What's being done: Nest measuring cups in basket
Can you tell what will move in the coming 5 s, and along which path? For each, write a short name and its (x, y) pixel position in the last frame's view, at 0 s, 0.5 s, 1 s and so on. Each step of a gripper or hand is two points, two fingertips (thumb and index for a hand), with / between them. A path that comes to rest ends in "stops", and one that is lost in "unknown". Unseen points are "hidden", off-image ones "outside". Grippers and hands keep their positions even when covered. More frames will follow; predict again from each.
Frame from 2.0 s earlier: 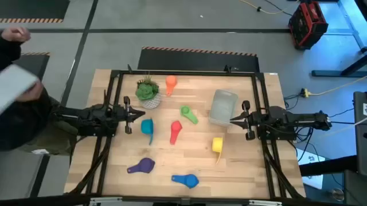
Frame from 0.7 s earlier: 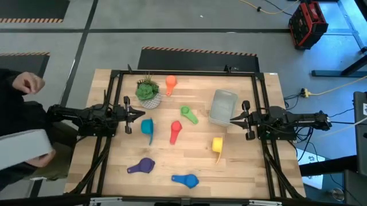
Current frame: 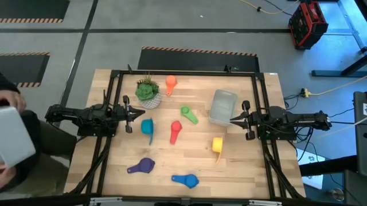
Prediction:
hand on the left: (14, 108)/(19, 110) (11, 149)/(17, 154) (4, 155)/(7, 161) outside outside outside outside outside outside outside outside
hand on the right: (6, 167)/(14, 168) outside outside outside (5, 181)/(1, 186) (1, 180)/(1, 187) (1, 183)/(1, 188) (2, 182)/(1, 183) (2, 181)/(1, 178) (3, 180)/(1, 173) (4, 178)/(1, 171)
robot's left gripper: (146, 112)/(146, 112) (145, 109)/(146, 114) (145, 107)/(146, 115) (144, 105)/(144, 112) (151, 102)/(152, 109) (155, 105)/(160, 110) (151, 119)/(158, 122) (147, 120)/(155, 123) (145, 120)/(153, 124) (143, 121)/(150, 125) (140, 120)/(145, 124)

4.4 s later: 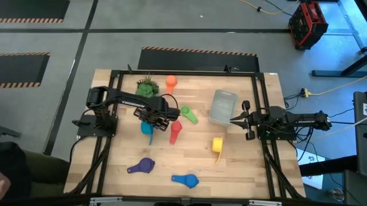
teal measuring cup: (147, 129) (148, 130) (148, 131) (149, 132) (165, 127) (178, 124) (181, 121) (184, 119) (186, 118) stops
hand on the left: outside outside outside outside outside outside outside (3, 143)/(7, 150) (8, 141)/(30, 141) (7, 142)/(28, 142) (8, 148)/(36, 146)
hand on the right: (3, 180)/(1, 173) (4, 179)/(1, 171) (6, 177)/(1, 169) (7, 176)/(1, 167) (7, 176)/(1, 169) (8, 177)/(1, 169) (9, 177)/(2, 169) (17, 180)/(13, 173) (8, 195)/(40, 185) (9, 195)/(40, 185) (8, 197)/(36, 191)
robot's left gripper: (144, 121)/(151, 125) (140, 120)/(145, 124) (138, 124)/(142, 126) (142, 123)/(142, 124) (160, 118)/(160, 118) (177, 113)/(177, 113) (180, 110)/(180, 110) (183, 108)/(183, 108) (185, 107)/(185, 107) stops
robot's right gripper: (230, 122)/(230, 120) (230, 122)/(230, 120) (230, 122)/(230, 120) (230, 122)/(230, 120) (231, 122)/(230, 118) (236, 114)/(235, 105) (221, 106)/(223, 98) (204, 111)/(207, 102) (195, 113)/(198, 104) (190, 113)/(193, 105) (192, 110)/(195, 102)

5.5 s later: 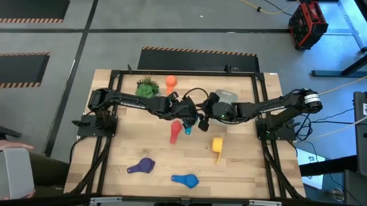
teal measuring cup: (189, 120) (191, 118) (194, 118) (196, 113) (214, 104) (225, 100) (225, 102) (222, 106) stops
hand on the left: (7, 148)/(34, 148) (7, 148)/(34, 147) (7, 148)/(34, 146) (7, 147)/(34, 146) (6, 147)/(35, 146) (5, 147)/(36, 145) (5, 146)/(36, 143) (5, 145)/(35, 142) (5, 145)/(35, 142) (4, 145)/(34, 142) (3, 139)/(32, 134)
hand on the right: (7, 198)/(35, 191) (7, 198)/(35, 189) (7, 198)/(35, 189) (7, 197)/(36, 189) (9, 196)/(37, 188) (11, 195)/(38, 187) (13, 192)/(39, 184) (13, 191)/(40, 183) (13, 192)/(40, 183) (13, 191)/(40, 183) (14, 176)/(46, 172)
robot's left gripper: (188, 108)/(188, 108) (188, 107)/(189, 108) (188, 107)/(189, 109) (182, 101)/(183, 104) (158, 107)/(160, 111) (158, 117)/(158, 120) stops
robot's right gripper: (193, 112)/(195, 106) (194, 108)/(194, 108) (194, 109)/(194, 109) (199, 102)/(199, 102) (221, 90)/(221, 90) (231, 90)/(231, 90) (231, 94)/(231, 93) (228, 99)/(228, 99) (228, 100)/(228, 100) (227, 101)/(229, 99) (225, 102)/(230, 98)

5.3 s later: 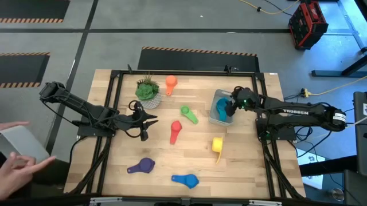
hand on the left: (2, 130)/(30, 123) (3, 133)/(31, 128) (3, 135)/(30, 133) (3, 137)/(31, 136) (2, 126)/(30, 118) (5, 128)/(32, 112) (9, 135)/(36, 113) (14, 140)/(41, 118) (13, 141)/(42, 120) (10, 144)/(42, 123) (3, 132)/(33, 123)
hand on the right: (14, 153)/(55, 157) (6, 175)/(34, 171) (3, 187)/(39, 177) (5, 187)/(34, 181) (28, 169)/(57, 171) (64, 159)/(88, 162) (97, 150)/(113, 153) (96, 140)/(101, 148) (47, 151)/(53, 153) (40, 158)/(46, 159) (15, 168)/(39, 166)
robot's right gripper: (225, 100)/(229, 96) (216, 96)/(218, 89) (218, 118)/(216, 109) (227, 137)/(225, 128) (230, 144)/(228, 136) (226, 144)/(223, 136) (224, 145)/(221, 138) (220, 144)/(218, 137) (218, 141)/(217, 138) stops

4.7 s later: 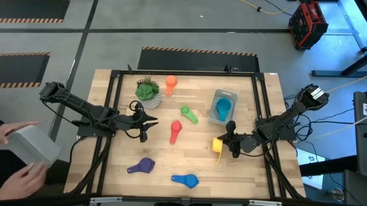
yellow measuring cup: (217, 147) (217, 148) (216, 146) (224, 129) (228, 112) (227, 107) stops
hand on the left: (7, 143)/(40, 122) (2, 129)/(31, 124) (5, 130)/(34, 126) (3, 131)/(33, 126) (1, 105)/(13, 100) outside outside outside outside outside outside
hand on the right: (33, 164)/(44, 164) (9, 169)/(37, 166) (13, 172)/(41, 169) (15, 172)/(42, 168) (15, 138)/(38, 134) (15, 80)/(32, 80) (30, 29)/(42, 33) (54, 1)/(69, 6) (45, 27)/(58, 37) outside outside
robot's right gripper: (217, 140)/(217, 139) (215, 141)/(215, 141) (213, 139)/(213, 139) (223, 117)/(223, 117) (226, 101)/(226, 101) (224, 96)/(224, 96) (224, 99)/(224, 99) (223, 99)/(223, 98) (223, 99)/(221, 96) (224, 98)/(222, 94) (227, 99)/(226, 94)

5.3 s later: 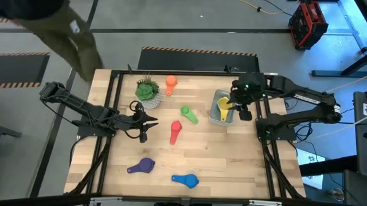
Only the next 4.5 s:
robot's left gripper: (158, 120)/(159, 123) (158, 117)/(159, 127) (151, 130)/(151, 139) (144, 151)/(146, 160) (140, 159)/(143, 168) (134, 161)/(136, 171) (132, 163)/(134, 172) stops
robot's right gripper: (228, 110)/(227, 105) (223, 125)/(221, 120) (207, 135)/(204, 130) (197, 144)/(194, 138) stops

